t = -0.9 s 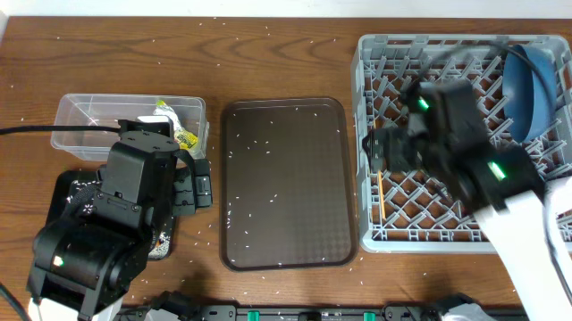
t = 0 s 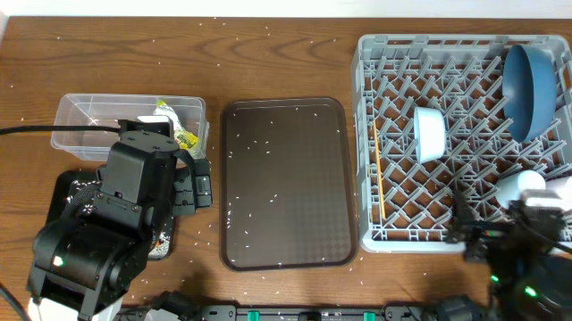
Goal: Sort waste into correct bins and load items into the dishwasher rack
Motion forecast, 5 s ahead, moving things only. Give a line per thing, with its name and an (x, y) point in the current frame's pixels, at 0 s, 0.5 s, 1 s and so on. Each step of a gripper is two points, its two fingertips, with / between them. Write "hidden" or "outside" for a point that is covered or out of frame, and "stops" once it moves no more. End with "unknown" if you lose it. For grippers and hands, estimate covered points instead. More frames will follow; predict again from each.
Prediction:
robot's left gripper: (137, 166)/(198, 167) (137, 166)/(198, 167) (137, 166)/(198, 167) (137, 166)/(198, 167) (137, 166)/(198, 167) (112, 136)/(176, 131) (126, 174)/(185, 177) (148, 181)/(200, 185) (161, 180)/(209, 185) stops
robot's right gripper: (456, 192)/(520, 195) (434, 194)/(487, 198) (426, 180)/(475, 184) stops

